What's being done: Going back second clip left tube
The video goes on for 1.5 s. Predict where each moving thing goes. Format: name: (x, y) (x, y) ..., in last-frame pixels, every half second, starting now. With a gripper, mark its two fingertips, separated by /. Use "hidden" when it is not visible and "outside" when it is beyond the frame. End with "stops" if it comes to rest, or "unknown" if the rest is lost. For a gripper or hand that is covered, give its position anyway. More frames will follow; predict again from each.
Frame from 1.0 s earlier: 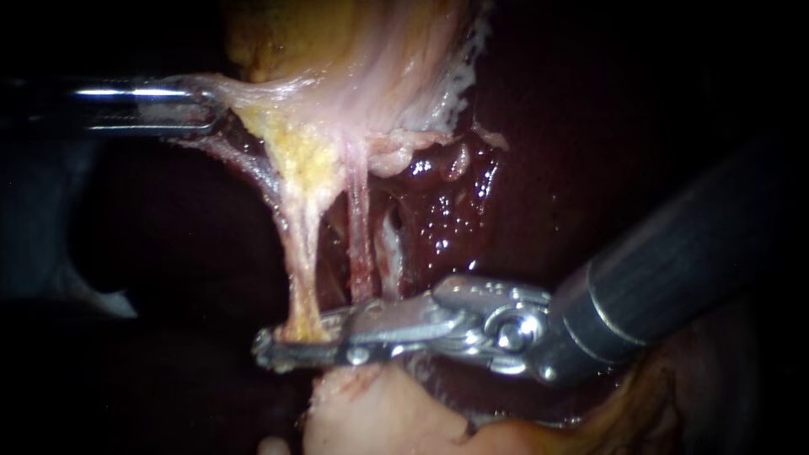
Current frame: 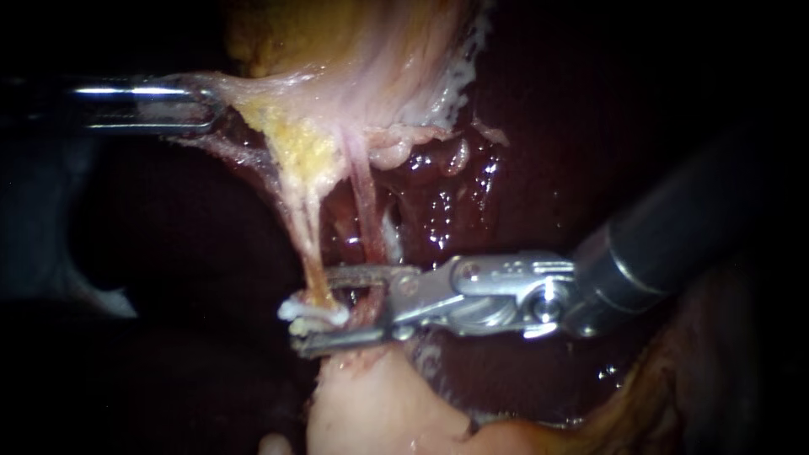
right gripper: (324, 274)/(300, 348) (398, 257)/(389, 334) (468, 233)/(468, 316) (487, 221)/(488, 306)

